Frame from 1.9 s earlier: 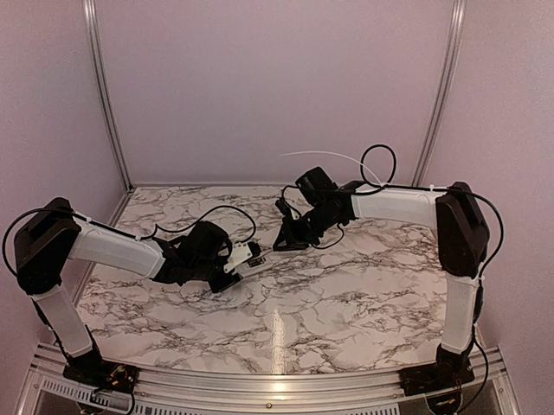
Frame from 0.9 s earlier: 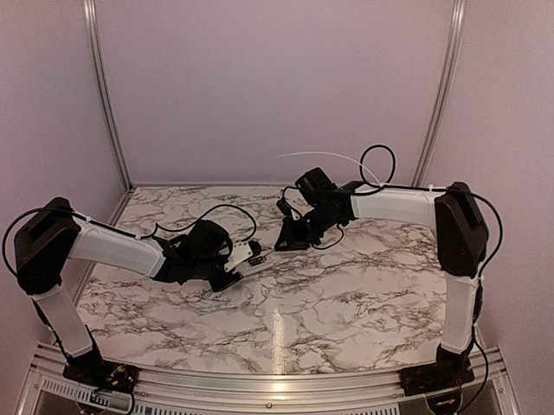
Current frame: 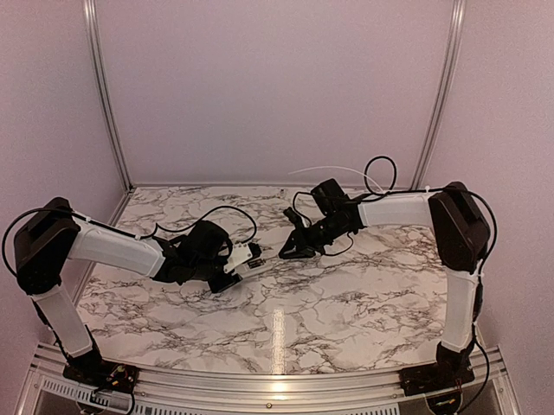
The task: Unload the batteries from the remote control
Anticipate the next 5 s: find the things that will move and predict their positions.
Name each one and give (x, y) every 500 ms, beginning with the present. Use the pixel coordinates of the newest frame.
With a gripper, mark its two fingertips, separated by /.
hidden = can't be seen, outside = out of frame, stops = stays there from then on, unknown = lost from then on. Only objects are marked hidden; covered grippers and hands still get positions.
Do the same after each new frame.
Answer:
white remote control: (254, 266) (247, 261) (247, 259) (246, 259) (251, 255) (254, 252) (256, 250) (258, 245) (258, 240) (258, 240) (260, 230)
clear-handled screwdriver: (281, 255) (279, 251) (282, 247) (283, 245) (281, 247) (280, 245) (284, 230) (282, 225) (269, 234) (271, 242) (268, 243)
black and copper battery: (257, 264) (252, 258) (252, 256) (252, 255) (256, 251) (259, 248) (261, 246) (263, 242) (263, 237) (264, 235) (265, 225)
black and copper battery: (255, 261) (250, 255) (250, 253) (250, 252) (254, 248) (257, 246) (259, 244) (261, 240) (261, 234) (262, 233) (263, 223)
robot's left gripper: (234, 263)/(241, 279) (228, 256)/(236, 272) (227, 256)/(235, 273) (228, 256)/(235, 273) (235, 254)/(242, 271) (236, 254)/(243, 271) (237, 250)/(245, 267) (239, 247)/(248, 263) (243, 243)/(252, 258) (241, 242)/(251, 258) (244, 238)/(254, 251)
robot's right gripper: (279, 256)/(281, 257) (277, 251)/(278, 252) (281, 247)/(283, 248) (282, 246)/(284, 247) (279, 246)/(279, 247) (280, 246)/(280, 248) (281, 223)/(282, 224) (288, 218)/(290, 219) (270, 234)/(272, 234) (272, 242)/(274, 242) (269, 244)/(271, 244)

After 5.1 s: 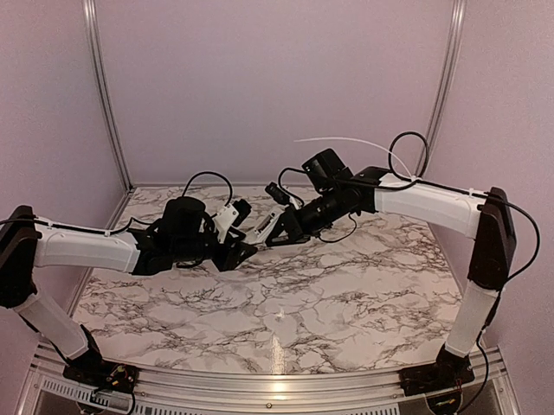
white remote control: (261, 228) (261, 226) (257, 238) (261, 251) (262, 259) (267, 257) (270, 257) (268, 267) (265, 271) stops
clear-handled screwdriver: (267, 243) (267, 233) (290, 216) (297, 229) (301, 235) (314, 233) (330, 233) (332, 229) (327, 232) stops
black and copper battery: (265, 223) (237, 303) (240, 306) stops
black and copper battery: (263, 221) (264, 219) (259, 233) (265, 245) (267, 253) (271, 250) (274, 247) hidden hidden hidden hidden
robot's left gripper: (245, 237)/(255, 249) (246, 234)/(257, 246) (237, 243)/(246, 258) (238, 257)/(246, 273) (241, 255)/(247, 272) (252, 250)/(260, 266) (255, 261)/(269, 271) (248, 278)/(265, 282) (241, 281)/(273, 287) (245, 265)/(269, 264) (244, 273)/(268, 275)
robot's right gripper: (267, 245)/(269, 245) (266, 234)/(269, 233) (290, 216)/(292, 215) (303, 234)/(305, 233) (299, 244)/(302, 243) (315, 236)/(318, 235) (329, 230)/(333, 230) (329, 231)/(332, 231) stops

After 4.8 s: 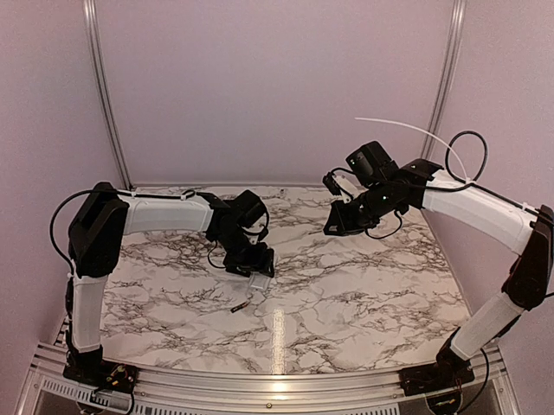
white remote control: (263, 271) (265, 268) (265, 267) (265, 263) (266, 252) (268, 247) stops
clear-handled screwdriver: (327, 231) (325, 230) (325, 230) (320, 229) (307, 227) (299, 228) (294, 221) (292, 217) (291, 216) stops
robot's left gripper: (249, 275)/(272, 275) (253, 279)/(274, 283) (250, 277)/(269, 281) (247, 276)/(263, 281) (253, 253)/(269, 261) (255, 249)/(272, 256) (253, 243)/(270, 249) (252, 242)/(269, 248) (253, 245)/(271, 251) stops
robot's right gripper: (325, 231)/(328, 231) (324, 231)/(327, 230) (322, 229)/(325, 229) (323, 229)/(325, 229) (307, 227)/(310, 227) (298, 227)/(301, 228) (293, 219)/(296, 220) (292, 216)/(295, 217) (291, 213)/(294, 214) (291, 215)/(294, 216) (287, 216)/(290, 217)

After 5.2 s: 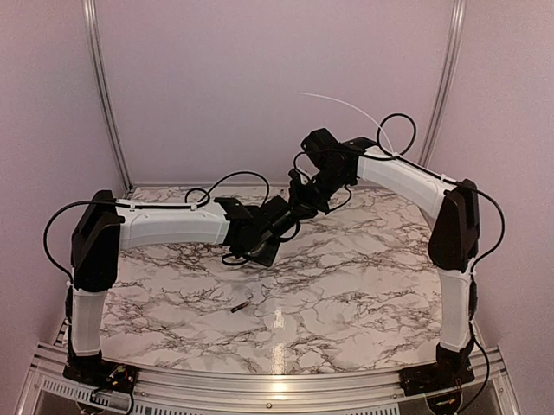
white remote control: (267, 246) (267, 247) (266, 243) (269, 226) (268, 229) (264, 234) (252, 238) (225, 259) (211, 271) stops
clear-handled screwdriver: (285, 217) (280, 220) (287, 225) (291, 215) (293, 213) (300, 202) (312, 186) (321, 177) (324, 171) (324, 180) (332, 214)
black and copper battery: hidden hidden hidden (307, 297) (322, 339) (323, 355) stops
robot's left gripper: (250, 247)/(266, 254) (247, 248)/(264, 256) (251, 240)/(269, 246) (255, 232)/(273, 237) (256, 232)/(274, 237) (251, 240)/(269, 245) (237, 247)/(254, 250) (198, 269)/(214, 272) (198, 281)/(215, 283) (193, 278)/(222, 281) (198, 256)/(231, 259)
robot's right gripper: (286, 218)/(289, 219) (279, 224)/(282, 225) (292, 217)/(294, 218) (292, 216)/(295, 217) (293, 213)/(296, 214) (299, 206)/(301, 206) (314, 182)/(317, 183) (324, 174)/(327, 174) (323, 172)/(326, 172) (322, 176)/(325, 176) (331, 214)/(334, 214)

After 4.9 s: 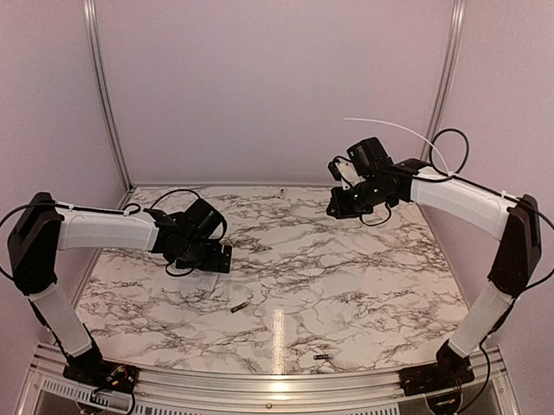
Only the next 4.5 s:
clear-handled screwdriver: (332, 211) (335, 230) (337, 246) (338, 253) (335, 266) (335, 273) stops
robot's left gripper: (196, 261)/(229, 264) (200, 240)/(233, 243) (196, 233)/(230, 237) (197, 232)/(230, 237) (197, 230)/(231, 235) (197, 230)/(231, 235) (196, 223)/(231, 227) (160, 160)/(198, 163) (99, 171)/(136, 170) (102, 181)/(137, 179)
robot's right gripper: (328, 211)/(332, 211) (336, 231)/(339, 230) (336, 252)/(339, 252) (335, 255)/(338, 255) (330, 263)/(339, 262) (325, 273)/(348, 270) (318, 234)/(341, 231) (333, 150)/(365, 146) (396, 162)/(428, 166) (400, 175)/(431, 185)

